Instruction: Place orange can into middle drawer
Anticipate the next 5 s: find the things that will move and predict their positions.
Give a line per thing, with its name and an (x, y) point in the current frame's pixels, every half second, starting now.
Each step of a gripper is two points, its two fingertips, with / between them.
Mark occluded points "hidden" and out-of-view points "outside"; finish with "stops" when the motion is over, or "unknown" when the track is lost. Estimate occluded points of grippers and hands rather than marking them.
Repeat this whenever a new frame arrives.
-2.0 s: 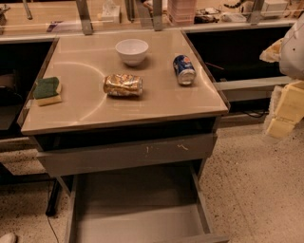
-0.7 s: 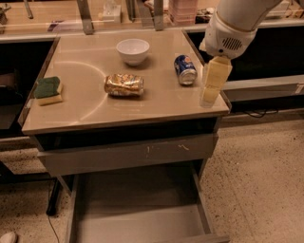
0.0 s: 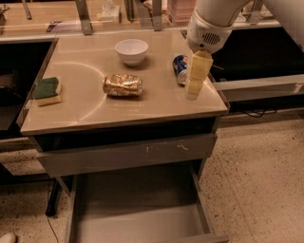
robot gripper: (191, 98)/(189, 45) (178, 97)/(177, 45) (151, 95)/(149, 43) (136, 96)/(133, 45) (132, 96)/(129, 48) (128, 96)/(125, 53) (129, 98)/(126, 57) (130, 100)/(128, 63) (128, 100)/(127, 69) (127, 96)/(127, 76) (127, 95)/(126, 76)

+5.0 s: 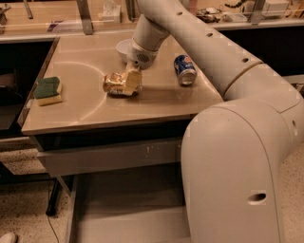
orange can: (122, 84) (129, 88) (142, 96) (145, 108) (148, 121) (146, 154) (146, 186) (146, 189) (141, 201) (138, 211) (137, 213)
robot gripper: (127, 95)/(126, 76) (134, 100)/(134, 80) (146, 110)/(147, 88) (149, 123)/(150, 100) (152, 136)/(153, 112) (148, 169)/(152, 146) (146, 199)/(152, 178) (146, 202)/(152, 182) (139, 213)/(147, 194) (134, 222)/(144, 206) (133, 224)/(144, 208)

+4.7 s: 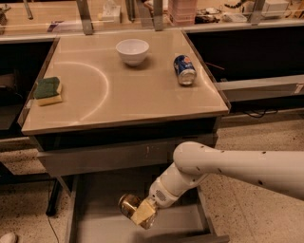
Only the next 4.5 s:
robot gripper: (134, 222)/(144, 206) (132, 224)/(144, 209) (131, 222)/(144, 208) (131, 218)/(144, 206) (132, 216)/(145, 205) (133, 215)/(146, 206) (133, 215)/(147, 206) (133, 215)/(147, 206) (128, 217)/(148, 201) (123, 218)/(149, 197)

